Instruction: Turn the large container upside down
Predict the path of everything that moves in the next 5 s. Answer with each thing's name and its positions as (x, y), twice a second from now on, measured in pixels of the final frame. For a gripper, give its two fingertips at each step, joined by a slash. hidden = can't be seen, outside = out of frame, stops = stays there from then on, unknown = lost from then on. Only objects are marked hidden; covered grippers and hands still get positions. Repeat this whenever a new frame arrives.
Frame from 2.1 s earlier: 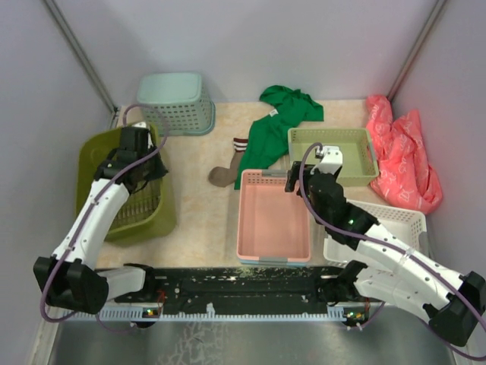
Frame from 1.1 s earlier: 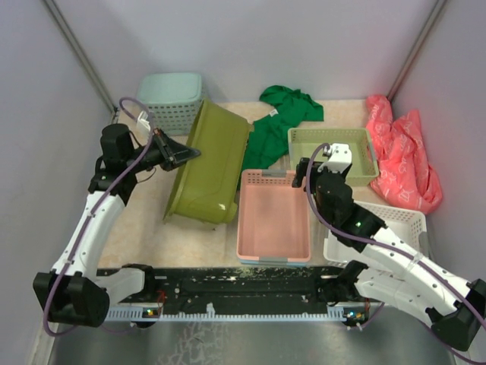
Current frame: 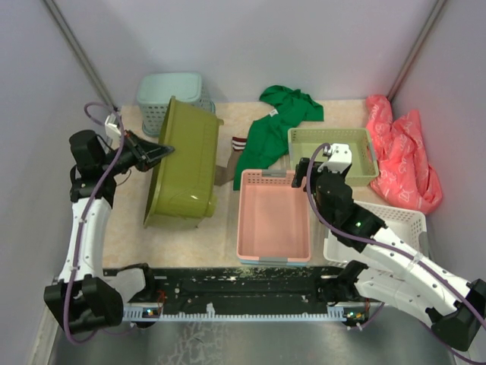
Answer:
large olive green basket: (183, 163) (191, 172) (182, 167) (181, 168) (181, 171) (181, 174) (181, 174) (181, 174) (179, 174) (162, 168) (162, 167)
robot's left gripper: (173, 149)/(173, 149) (177, 156)/(177, 156) (167, 152)/(167, 152) (164, 151)/(164, 151) (167, 155)/(167, 155) (144, 156)/(156, 142) (142, 148)/(166, 143) (148, 151)/(164, 150) (153, 152)/(156, 152) (127, 150)/(128, 150) (126, 150)/(127, 150)
robot's right gripper: (298, 164)/(324, 166) (297, 165)/(323, 166) (298, 165)/(324, 167) (298, 165)/(323, 167) (297, 167)/(323, 169) (298, 168)/(323, 170) (292, 169)/(317, 170) stops

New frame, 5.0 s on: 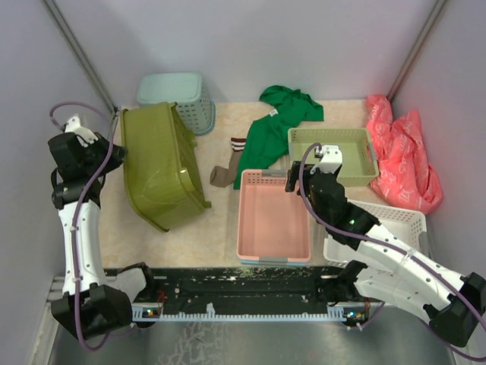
large olive green basket: (162, 167) (161, 161) (158, 179) (158, 179) (158, 179) (159, 178) (164, 176) (165, 177) (164, 178) (144, 180) (139, 181)
robot's left gripper: (126, 150)/(126, 150) (115, 174)/(116, 174) (118, 191)/(118, 191) (152, 156)/(163, 153) (197, 163)/(212, 162) (204, 162)/(209, 161) (205, 176)/(205, 176) (185, 181)/(205, 184) (218, 154)/(236, 152) (178, 185)/(196, 181) (191, 170)/(208, 166)
robot's right gripper: (290, 170)/(314, 170) (280, 173)/(305, 172) (272, 172)/(296, 170) (273, 172)/(296, 170) (277, 173)/(301, 172) (278, 173)/(302, 173) (278, 173)/(302, 172) (278, 172)/(302, 172) (283, 172)/(307, 173) (270, 177)/(295, 177) (238, 191)/(262, 189)

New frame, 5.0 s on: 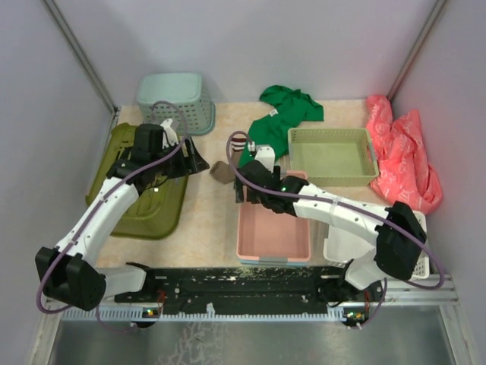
pink perforated basket: (274, 216) (274, 216) (274, 216) (284, 209) (270, 180) (293, 157) (336, 142) (354, 142) (358, 144) (354, 152) (355, 154)
blue perforated basket: (274, 219) (274, 219) (274, 219) (281, 215) (268, 214) (265, 213) (266, 213) (253, 210) (219, 205) (219, 204) (227, 197)
brown sock with striped cuff: (229, 163) (229, 163) (229, 163) (229, 163) (229, 163) (229, 163) (229, 163) (229, 160) (229, 152) stops
robot's left gripper: (192, 170)/(209, 166) (194, 173)/(212, 168) (180, 170)/(199, 164) (182, 171)/(200, 165) (189, 169)/(206, 164) (200, 173)/(218, 170) (218, 196)/(235, 196) (222, 204)/(233, 204) (206, 154)/(224, 154) (232, 203)/(251, 213) (244, 219)/(244, 219)
robot's right gripper: (240, 191)/(264, 189) (255, 191)/(278, 191) (239, 204)/(253, 203) (250, 201)/(251, 201) (256, 163)/(257, 163) (292, 135)/(293, 135) (332, 119)/(333, 119) (343, 123)/(344, 123) (336, 121)/(337, 121) (337, 133)/(338, 133) (335, 134)/(336, 134)

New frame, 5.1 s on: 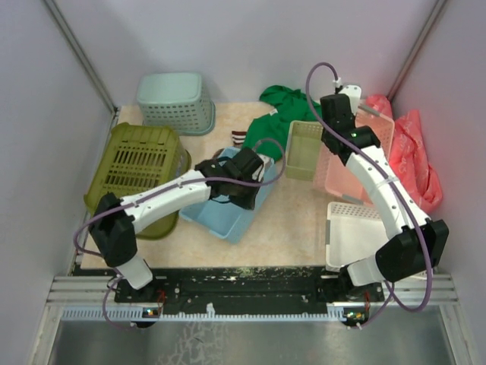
large olive green basket: (138, 180) (138, 180) (138, 180) (138, 180) (138, 180) (138, 180) (138, 180) (135, 178) (122, 176) (116, 173) (115, 173)
pink perforated basket: (355, 154) (360, 151) (361, 152) (360, 154) (359, 156) (353, 156) (363, 146) (384, 142) (318, 152) (273, 179) (255, 198)
blue perforated basket: (229, 195) (255, 194) (252, 207) (244, 202) (240, 195) (248, 204) (248, 205) (236, 198) (205, 182) (197, 181) (193, 180)
brown sock with striped cuff: (229, 151) (229, 151) (229, 151) (229, 151) (229, 151) (229, 151) (229, 151) (224, 146) (213, 132) stops
green shirt: (276, 129) (276, 129) (276, 129) (276, 129) (276, 129) (276, 129) (276, 128) (274, 126) (269, 121) stops
robot's left gripper: (252, 207)/(252, 207) (257, 193)/(257, 193) (251, 199)/(251, 199) (237, 197)/(237, 196) (213, 179)/(220, 176) (199, 171)/(215, 172) (277, 200)/(291, 206) (261, 196)/(275, 198) (234, 188)/(249, 189) (223, 178)/(236, 176) (219, 145)/(235, 144)
robot's right gripper: (336, 133)/(337, 133) (345, 126)/(346, 126) (347, 125)/(348, 125) (346, 129)/(347, 129) (344, 129)/(345, 130) (340, 130)/(341, 130) (355, 120)/(356, 120) (380, 119)/(382, 119) (320, 133)/(321, 133) (278, 168)/(278, 168) (258, 173)/(258, 174)

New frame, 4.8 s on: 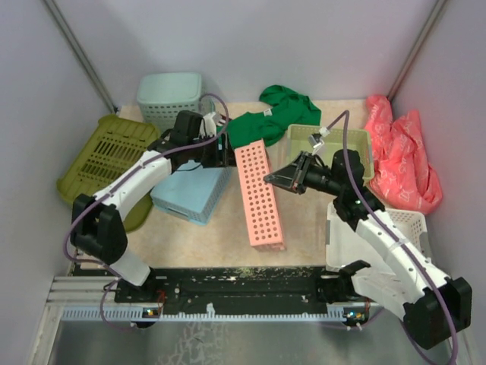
pink perforated basket: (260, 195) (249, 201) (257, 213) (256, 220) (260, 230) stops
light green perforated basket: (330, 155) (330, 155) (330, 156) (330, 156) (330, 156) (330, 156) (330, 156) (330, 155) (329, 147) (297, 128) (280, 116)
robot's left gripper: (227, 165)/(240, 164) (215, 138)/(232, 137) (215, 140)/(231, 138) (216, 145)/(232, 144) (229, 170)/(245, 172) (241, 205)/(257, 209) (242, 208)/(258, 213) (241, 202)/(257, 206) (240, 196)/(256, 200) (234, 183)/(251, 188) (231, 183)/(249, 187)
robot's right gripper: (265, 178)/(265, 178) (256, 179)/(256, 179) (273, 193)/(273, 194) (281, 199)/(287, 205) (300, 186)/(315, 193) (312, 161)/(331, 169) (307, 157)/(325, 165) (281, 155)/(296, 158) (288, 142)/(291, 142) (288, 100)/(289, 101) (287, 106)/(287, 108)

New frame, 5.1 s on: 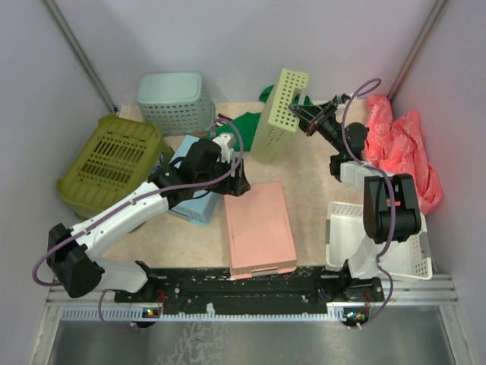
light green perforated basket: (279, 116) (295, 130) (304, 140) (306, 146) (310, 154) stops
white perforated basket: (377, 240) (377, 240) (377, 240) (377, 240) (377, 240) (377, 240) (377, 240) (378, 241) (387, 234) (387, 207) (385, 170)
robot's left gripper: (231, 183)/(249, 187) (233, 183)/(251, 187) (235, 184)/(253, 188) (237, 184)/(254, 188) (238, 185)/(255, 190) (255, 191)/(271, 198) (254, 191)/(271, 198) (274, 196)/(289, 204) (291, 213)/(305, 223) (298, 211)/(311, 221) (299, 219)/(312, 230)
robot's right gripper: (289, 106)/(289, 108) (318, 125)/(317, 127) (331, 142)/(329, 152) (343, 158)/(351, 172) (355, 156)/(367, 169) (361, 187)/(379, 209) (358, 205)/(372, 228) (359, 205)/(370, 224) (368, 204)/(368, 205) (373, 183)/(374, 184) (372, 152)/(373, 152)

